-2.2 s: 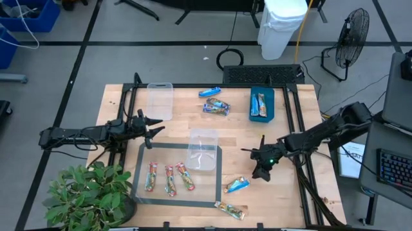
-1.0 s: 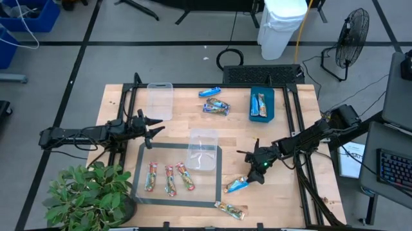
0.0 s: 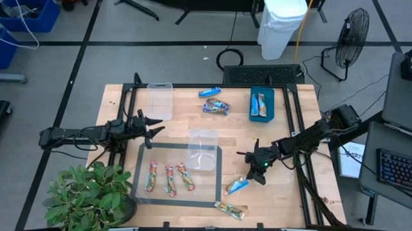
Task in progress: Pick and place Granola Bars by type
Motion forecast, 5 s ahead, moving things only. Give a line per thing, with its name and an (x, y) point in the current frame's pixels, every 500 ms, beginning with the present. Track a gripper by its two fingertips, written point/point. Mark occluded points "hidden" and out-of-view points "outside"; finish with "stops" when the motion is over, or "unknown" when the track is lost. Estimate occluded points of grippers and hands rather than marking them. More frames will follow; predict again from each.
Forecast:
blue and orange granola bar: (237, 185) (236, 172) (236, 159) (236, 145) (238, 131) (244, 116) (254, 103) (261, 102) (261, 105) stops
robot's right gripper: (245, 178)/(245, 178) (243, 174)/(243, 174) (243, 160)/(243, 160) (243, 141)/(243, 141) (245, 131)/(245, 131) (248, 115)/(248, 115) (259, 98)/(259, 98) (267, 99)/(267, 99) (264, 101)/(264, 101) (266, 105)/(266, 105) (265, 107)/(265, 107)

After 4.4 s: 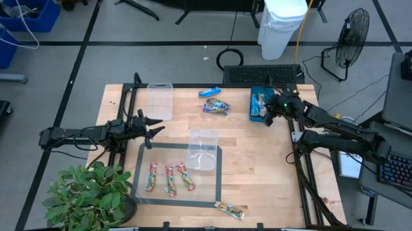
robot's right gripper: (265, 103)/(265, 103) (265, 107)/(265, 107) (266, 104)/(266, 104) (266, 99)/(268, 97) (257, 110)/(259, 108) (255, 119)/(255, 119) (263, 114)/(263, 114) (266, 109)/(266, 109) (252, 110)/(252, 110) (247, 158)/(247, 158) (245, 181)/(245, 181)

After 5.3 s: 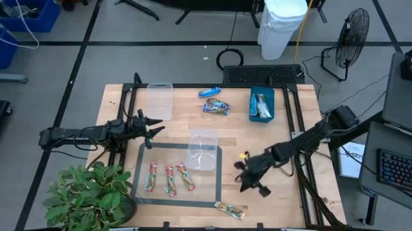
robot's right gripper: (240, 192)/(240, 192) (237, 212)/(237, 212) (233, 215)/(233, 215) (236, 190)/(236, 190) (245, 166)/(245, 166) (241, 166)/(241, 166) (235, 178)/(234, 174) (231, 178)/(228, 172) stops

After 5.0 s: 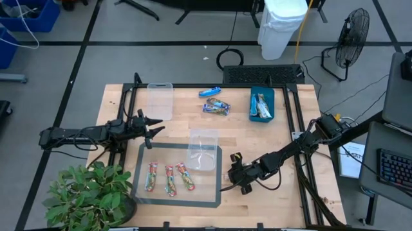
green and tan granola bar: hidden hidden hidden (238, 165) (243, 144) (250, 118) (256, 102) (259, 102) stops
robot's right gripper: (229, 177)/(228, 172) (228, 178)/(226, 173) (227, 176)/(227, 175) (230, 167)/(230, 167) (239, 146)/(239, 146) (241, 118)/(241, 118) (255, 92)/(255, 92) (265, 89)/(265, 89) (266, 92)/(266, 92) stops

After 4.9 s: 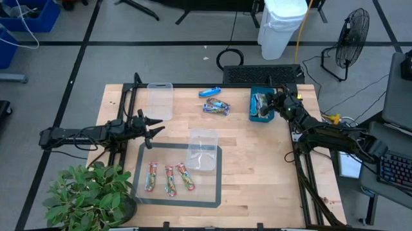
robot's left gripper: (163, 121)/(165, 127) (163, 121)/(165, 127) (163, 121)/(165, 127) (163, 121)/(165, 127) (163, 121)/(165, 127) (163, 121)/(165, 127) (163, 121)/(165, 127) (163, 121)/(165, 127) (163, 120)/(165, 126) (162, 118)/(164, 123) (163, 97)/(167, 102)
robot's right gripper: (266, 91)/(268, 90) (262, 92)/(264, 91) (258, 94)/(260, 92) (266, 96)/(267, 95) (269, 100)/(270, 98) (265, 104)/(267, 102) (263, 111)/(263, 111) (261, 115)/(261, 115) stops

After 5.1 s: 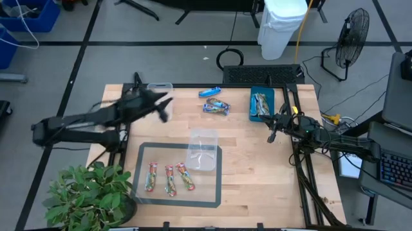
robot's left gripper: (169, 92)/(174, 97) (197, 85)/(200, 90) (202, 93)/(205, 97) (199, 93)/(201, 98) (201, 90)/(203, 95) (199, 90)/(201, 96) (200, 91)/(202, 98) (199, 92)/(201, 98) (198, 92)/(198, 93) (201, 94)/(201, 94) (203, 91)/(203, 91)

